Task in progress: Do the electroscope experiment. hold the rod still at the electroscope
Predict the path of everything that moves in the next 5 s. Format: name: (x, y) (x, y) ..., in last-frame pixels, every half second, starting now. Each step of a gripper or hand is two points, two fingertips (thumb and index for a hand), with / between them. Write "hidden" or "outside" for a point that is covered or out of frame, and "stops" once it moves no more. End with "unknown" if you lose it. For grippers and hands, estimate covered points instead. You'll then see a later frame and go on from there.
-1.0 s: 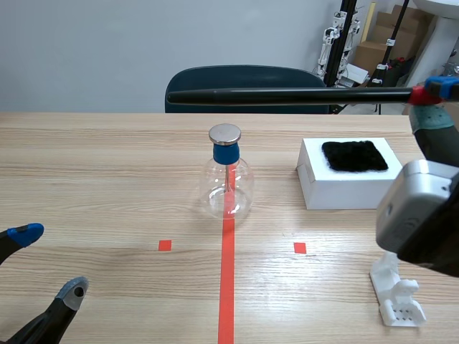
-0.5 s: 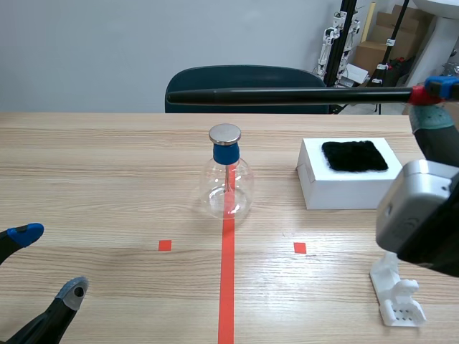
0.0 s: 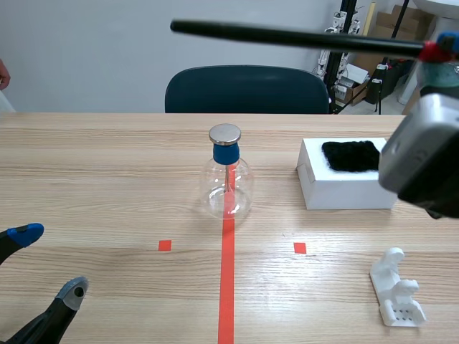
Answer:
black rod with red band: (387, 47) (385, 43) (368, 44) (342, 48) (338, 69) (334, 74) (334, 80) stops
human hand: (0, 83)/(1, 89) (44, 84)/(46, 90) (61, 85)/(64, 90) (60, 87)/(64, 90) (65, 80)/(68, 85) (93, 85)/(101, 87) (124, 77)/(140, 74) (174, 113)/(194, 107) (204, 135)/(227, 128) (204, 136)/(227, 128) (209, 70)/(226, 76)
robot's right gripper: (435, 54)/(448, 37) (424, 48)/(434, 34) (395, 30)/(400, 19) (363, 42)/(365, 33) (356, 65)/(356, 57) (348, 67)/(349, 59) (350, 75)/(350, 67) stops

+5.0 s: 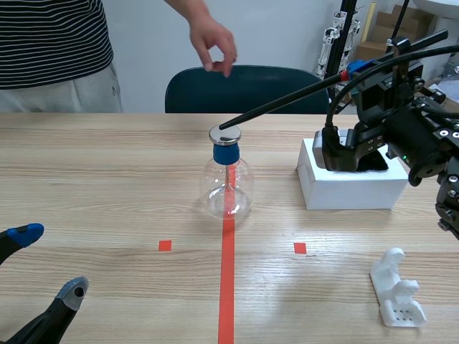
black rod with red band: (335, 80) (335, 80) (335, 80) (335, 80) (342, 77) (364, 83) (367, 145) (368, 172) (366, 174) stops
human hand: (209, 70)/(226, 76) (70, 70)/(80, 78) (62, 80)/(74, 89) (16, 90)/(28, 97) outside outside outside outside outside outside outside
robot's right gripper: (351, 74)/(351, 67) (351, 74)/(351, 66) (351, 74)/(351, 66) (351, 74)/(351, 66) (360, 71)/(360, 63) (400, 66)/(406, 54) (420, 142)/(430, 131) (410, 181)/(421, 170) (408, 178)/(418, 167) stops

